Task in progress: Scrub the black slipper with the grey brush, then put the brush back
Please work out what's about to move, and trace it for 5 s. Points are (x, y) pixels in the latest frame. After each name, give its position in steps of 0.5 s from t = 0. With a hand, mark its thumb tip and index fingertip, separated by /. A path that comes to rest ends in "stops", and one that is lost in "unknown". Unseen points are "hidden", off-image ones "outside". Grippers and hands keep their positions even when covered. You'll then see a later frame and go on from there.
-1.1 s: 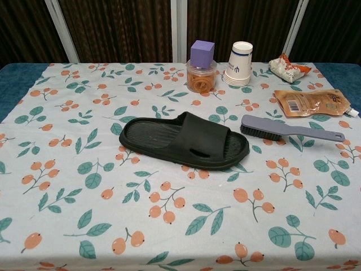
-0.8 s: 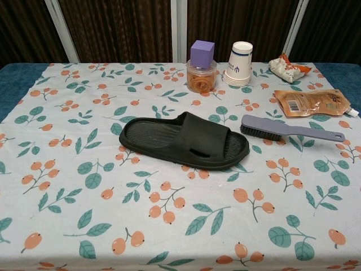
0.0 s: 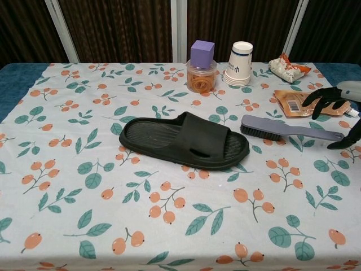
grey brush: (285, 129) (285, 129) (285, 130) (284, 127) (283, 112) (281, 83) (277, 62) (268, 75) (255, 94) (239, 109) (231, 115)
left robot hand: outside outside outside outside outside outside (107, 141)/(146, 92) (120, 147)/(156, 106) (131, 148)/(161, 115) stops
right robot hand: (328, 147)/(303, 106) (318, 152)/(305, 128) (308, 158)/(298, 139) (298, 144)/(299, 137) (291, 123)/(296, 123) (288, 99)/(293, 99) (286, 80)/(291, 77) (277, 90)/(282, 87) (264, 106)/(270, 103) (249, 121)/(255, 117) (243, 127)/(248, 123)

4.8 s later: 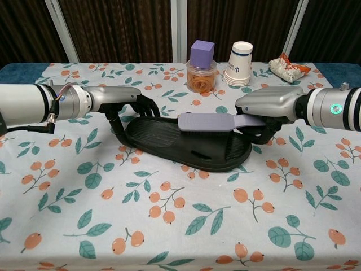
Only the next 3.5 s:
grey brush: (227, 123) (237, 104) (232, 130) (237, 104) (240, 140) (283, 98) (285, 119) (286, 127)
left robot hand: (133, 147)/(159, 117) (133, 147)/(159, 116) (131, 146)/(158, 116) (131, 146)/(159, 115) (130, 145)/(157, 115) (131, 123)/(164, 78) (64, 92)/(84, 32) outside
right robot hand: (239, 137)/(244, 132) (250, 113)/(256, 111) (245, 141)/(250, 135) (249, 115)/(254, 111) (256, 146)/(260, 141) (293, 110)/(298, 107) (311, 134)/(288, 100) outside

